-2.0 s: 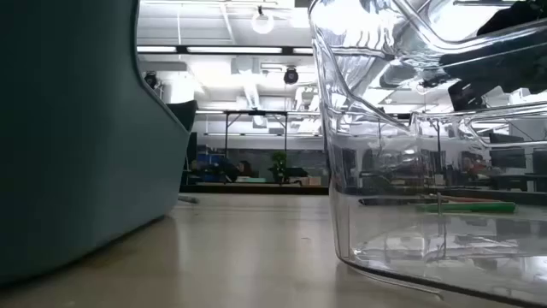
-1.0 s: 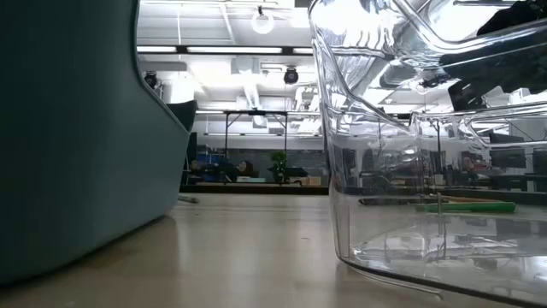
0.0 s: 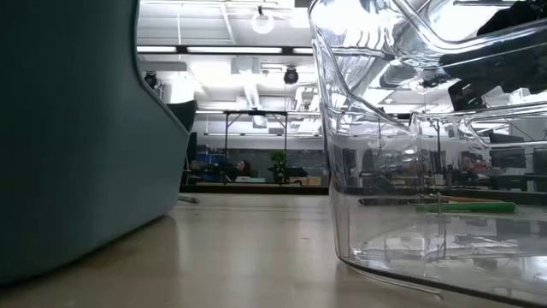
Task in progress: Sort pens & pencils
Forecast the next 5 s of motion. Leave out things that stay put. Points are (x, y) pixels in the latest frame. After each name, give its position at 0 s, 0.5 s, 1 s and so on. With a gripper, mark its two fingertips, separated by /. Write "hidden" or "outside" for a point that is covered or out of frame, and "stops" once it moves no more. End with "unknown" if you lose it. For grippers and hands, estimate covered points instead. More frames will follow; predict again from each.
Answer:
robot's left gripper: (143, 59)/(142, 59) (143, 57)/(142, 57) (134, 5)/(133, 3) outside outside outside (144, 10)/(144, 10) (140, 42)/(140, 42) (140, 43)/(140, 43) (147, 53)/(147, 53) (152, 61)/(152, 61)
robot's right gripper: (446, 64)/(446, 64) (446, 64)/(446, 64) (445, 49)/(445, 49) (426, 31)/(426, 31) outside outside (390, 8)/(390, 8) (396, 74)/(396, 74) (443, 140)/(443, 140) (448, 162)/(453, 162) (458, 172)/(465, 172)

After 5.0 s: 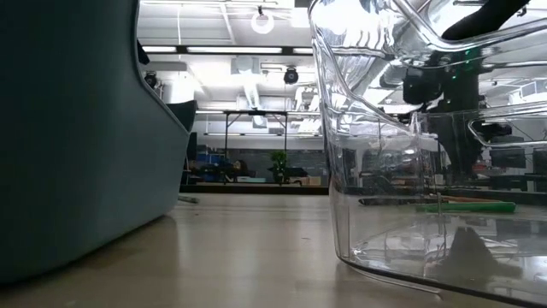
robot's right gripper: (458, 172)/(465, 172) (457, 185)/(464, 184) (463, 186)/(470, 185) (467, 196)/(473, 195) (461, 196)/(468, 195) (462, 196)/(469, 195) (467, 196)/(474, 195) (464, 196)/(471, 195) (467, 200)/(475, 199) (470, 200)/(476, 200) (472, 200)/(473, 200)

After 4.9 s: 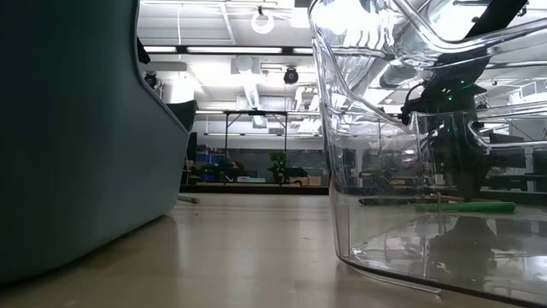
orange pencil: (467, 199) (450, 191) (411, 139) (320, 63) hidden hidden hidden hidden hidden hidden hidden
robot's left gripper: (154, 59)/(154, 59) (164, 49)/(164, 49) (168, 45)/(168, 45) (182, 23)/(182, 23) outside outside outside outside outside outside outside
robot's right gripper: (473, 200)/(473, 200) (449, 189)/(449, 189) (401, 163)/(401, 163) (305, 65)/(305, 65) outside outside outside stops

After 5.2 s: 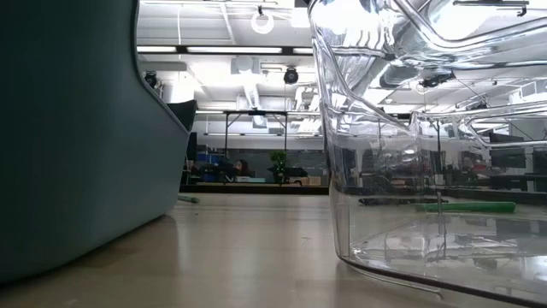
robot's left gripper: outside outside outside outside outside outside outside outside outside outside (70, 28)/(66, 25)
robot's right gripper: outside outside outside outside outside outside outside outside outside (321, 1)/(322, 20) (325, 2)/(325, 21)

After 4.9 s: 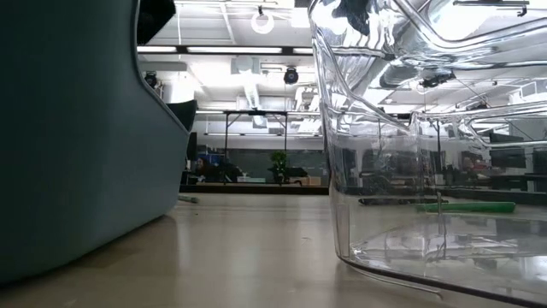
robot's left gripper: (65, 24)/(60, 22) (63, 51)/(58, 50) (61, 52)/(53, 49) (116, 44)/(86, 33) (163, 49)/(159, 45) (162, 89)/(158, 87) (176, 109)/(164, 110) (194, 142)/(185, 143) (195, 160)/(189, 161) (196, 171)/(189, 172) (213, 158)/(207, 158)
robot's right gripper: (324, 2)/(325, 21) (328, 6)/(328, 24) (328, 6)/(328, 25) (328, 6)/(328, 25) (322, 3)/(323, 21) (315, 8)/(318, 25) (315, 13)/(319, 29) (314, 16)/(319, 31) stops

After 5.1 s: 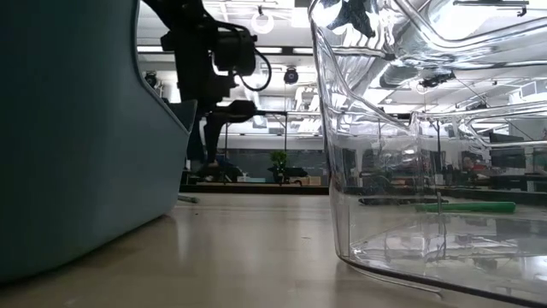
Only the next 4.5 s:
grey pen: (182, 198) (182, 198) (182, 198) (182, 198) (182, 198) (182, 198) (182, 198) (183, 196) (187, 187) (191, 177)
robot's left gripper: (216, 158)/(210, 158) (215, 159)/(209, 159) (206, 163)/(200, 163) (193, 179)/(187, 179) (196, 179)/(190, 180) (194, 182)/(188, 182) (194, 191)/(188, 191) (194, 194)/(188, 194) (191, 194)/(190, 194) (200, 175)/(199, 175)

